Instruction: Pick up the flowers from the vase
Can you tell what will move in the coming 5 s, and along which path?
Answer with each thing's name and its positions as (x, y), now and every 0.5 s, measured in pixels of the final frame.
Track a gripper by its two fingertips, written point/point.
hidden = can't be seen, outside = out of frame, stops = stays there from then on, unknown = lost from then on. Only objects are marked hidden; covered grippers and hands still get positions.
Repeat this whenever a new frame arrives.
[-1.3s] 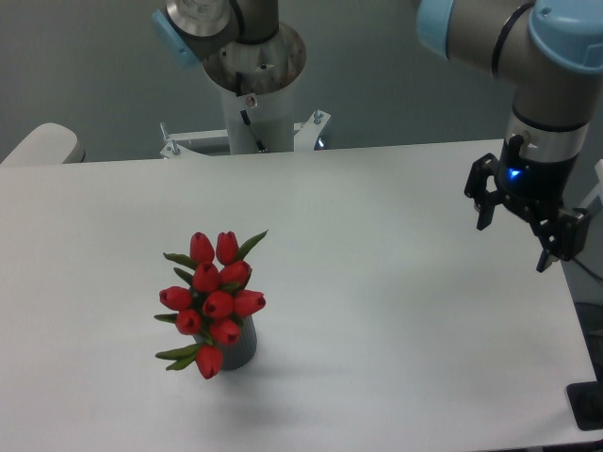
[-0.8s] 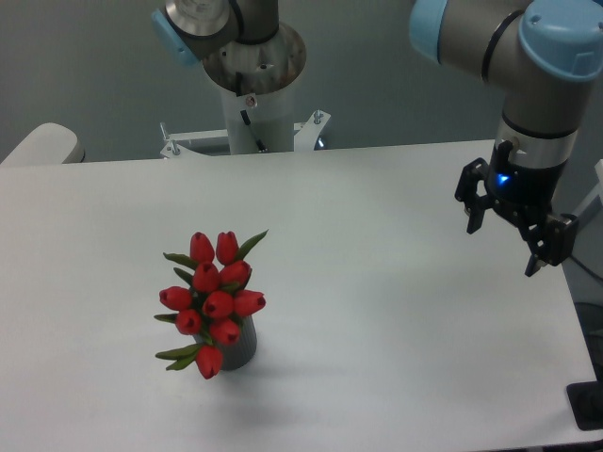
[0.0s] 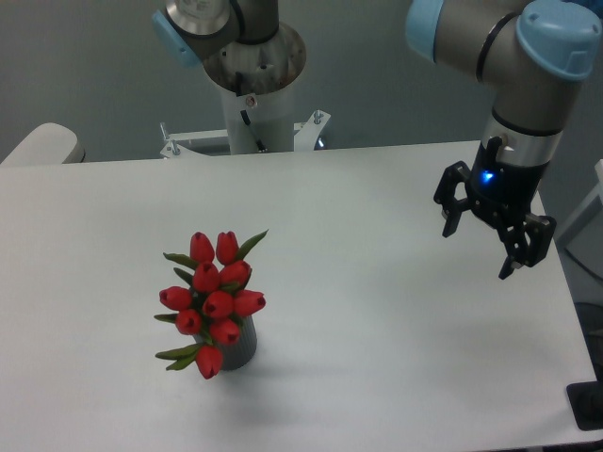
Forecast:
gripper: (504, 273)/(451, 235) (461, 285)/(406, 249) (393, 286)/(343, 246) (336, 302)/(292, 261) (298, 307)/(257, 263) (260, 317)/(224, 270) (247, 321)/(213, 273) (238, 324)/(205, 276) (225, 322)/(204, 291) (225, 320)/(209, 296) (223, 313)/(206, 289)

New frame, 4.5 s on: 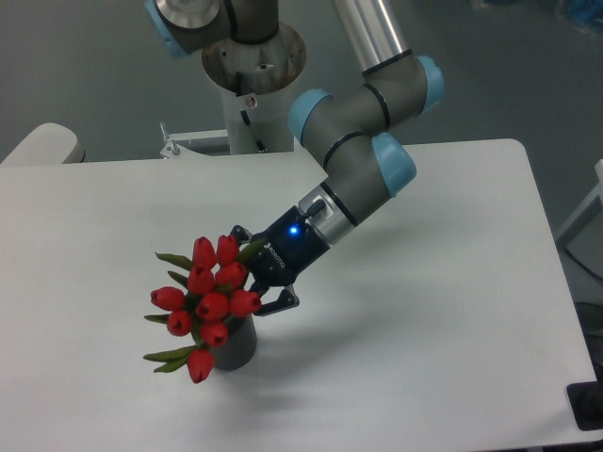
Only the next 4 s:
red tulip bouquet: (206, 306) (207, 300) (207, 294) (211, 289) (221, 281) (251, 269) (351, 277) (434, 275) (479, 262)
gripper: (225, 320)/(209, 296) (223, 313)/(206, 289) (222, 305)/(203, 282) (221, 298)/(202, 277) (228, 292)/(208, 272) (250, 278)/(232, 260) (326, 292)/(307, 275) (424, 290)/(404, 275) (462, 274)/(442, 261)

